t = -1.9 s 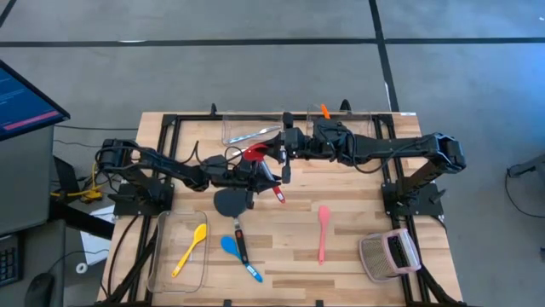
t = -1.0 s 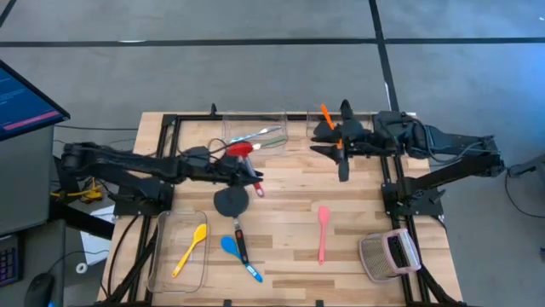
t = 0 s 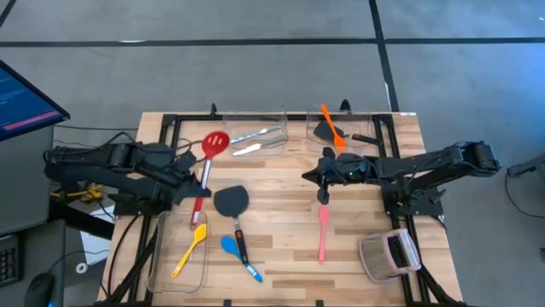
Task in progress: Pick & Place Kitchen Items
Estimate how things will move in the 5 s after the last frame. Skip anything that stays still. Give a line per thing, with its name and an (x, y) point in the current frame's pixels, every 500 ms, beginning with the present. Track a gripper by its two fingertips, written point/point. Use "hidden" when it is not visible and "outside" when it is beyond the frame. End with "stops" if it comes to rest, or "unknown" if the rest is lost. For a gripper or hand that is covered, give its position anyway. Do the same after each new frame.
red slotted spoon: (207, 173) (202, 192) (196, 210) (190, 227) (189, 235) (198, 237) stops
robot's left gripper: (211, 195)/(211, 195) (198, 206)/(198, 207) (193, 224)/(194, 224) (188, 242)/(189, 243) (187, 246)/(188, 248) (187, 242)/(189, 247) (190, 224)/(191, 228) (196, 201)/(196, 204) (202, 200)/(202, 203) (220, 201)/(220, 202) (226, 196)/(226, 197)
robot's right gripper: (302, 176)/(302, 176) (301, 181)/(301, 180) stops

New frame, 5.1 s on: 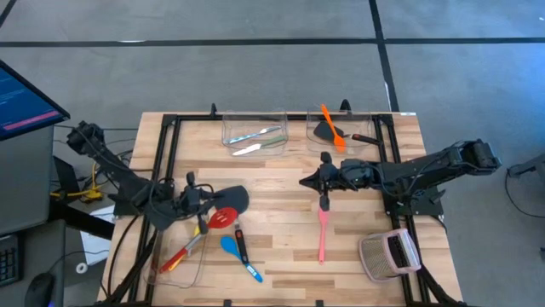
robot's left gripper: (226, 195)/(226, 196) (227, 192)/(227, 193) (227, 192)/(227, 193) (227, 193)/(227, 194) (229, 198)/(229, 199) (237, 200)/(237, 200) (242, 222)/(242, 222) (238, 228)/(238, 228) (238, 239)/(238, 239) (234, 241)/(234, 241) (256, 228)/(256, 228)
robot's right gripper: (299, 182)/(299, 182) (289, 179)/(289, 179) (265, 181)/(265, 181) (253, 182)/(253, 182) (250, 183)/(250, 183) (255, 180)/(255, 180) (261, 181)/(261, 181) (270, 172)/(270, 172) (294, 163)/(294, 163) (301, 172)/(301, 172) (307, 183)/(307, 183)

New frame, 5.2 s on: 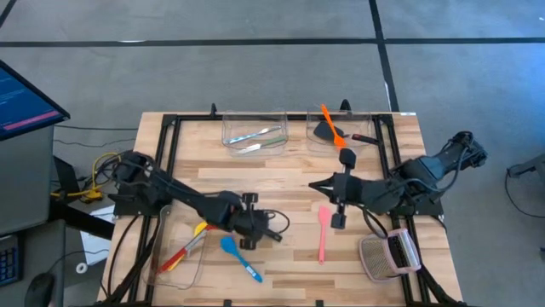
black spatula with red dot on handle: (243, 217) (243, 217) (243, 217) (243, 217) (243, 217) (243, 217) (243, 217) (243, 217) (244, 213) (244, 207) (250, 195)
robot's left gripper: (262, 221)/(262, 221) (256, 228)/(256, 229) (241, 230)/(241, 230) (217, 225)/(217, 225) stops
robot's right gripper: (310, 185)/(310, 185) (314, 185)/(314, 185) (292, 203)/(292, 203) (257, 213)/(257, 213) (252, 217)/(252, 217) (255, 221)/(255, 216) (257, 231)/(257, 218) (262, 231)/(263, 218) (260, 213)/(264, 201) (262, 208)/(263, 202) (268, 209)/(268, 204)

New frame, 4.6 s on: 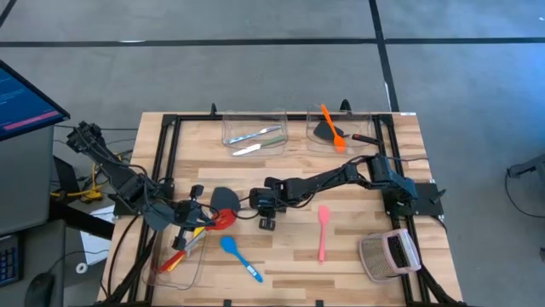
black spatula with red dot on handle: (244, 206) (252, 193) (262, 174) (294, 139) (319, 122) (329, 126) (338, 134) stops
robot's right gripper: (262, 208)/(263, 203) (271, 207)/(272, 202) (283, 176)/(284, 172) (316, 143)/(318, 140) (340, 129)/(342, 126) (345, 133)/(348, 130) (352, 141)/(354, 139) (353, 141)/(355, 138) (349, 133)/(356, 121) (331, 136)/(333, 133) (313, 174)/(313, 174)

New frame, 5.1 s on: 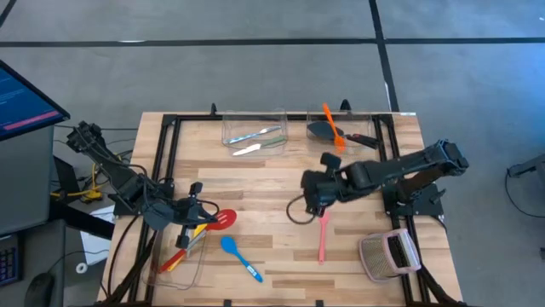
robot's left gripper: (218, 221)/(218, 221) (218, 222)/(218, 222) (234, 236)/(233, 236) (244, 249)/(244, 249) (246, 241)/(245, 241) (247, 240)/(247, 240) (248, 244)/(248, 244) (239, 258)/(238, 259) (241, 255)/(241, 256) stops
robot's right gripper: (309, 181)/(309, 181) (295, 199)/(295, 199) (282, 212)/(282, 212) (283, 209)/(283, 209) (282, 201)/(282, 201) (313, 185)/(313, 185) (335, 181)/(334, 180) stops

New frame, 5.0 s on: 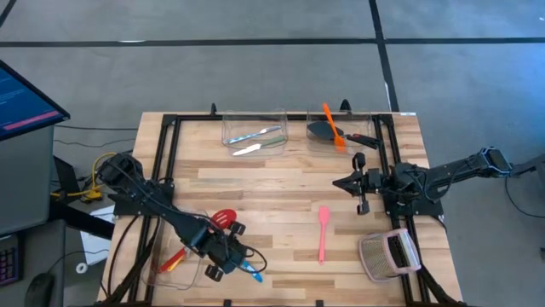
blue spoon: (239, 258) (239, 258) (239, 258) (239, 258) (239, 258) (241, 256) (247, 244) (254, 229) (252, 214) (220, 202) (207, 214)
robot's left gripper: (240, 253)/(238, 256) (243, 250)/(238, 259) (241, 252)/(238, 260) (239, 251)/(236, 260) (240, 252)/(237, 260) (239, 256)/(239, 256) (244, 259)/(244, 259) (257, 256)/(257, 256) (250, 208)/(250, 209) (217, 207)/(217, 207) (205, 217)/(205, 217)

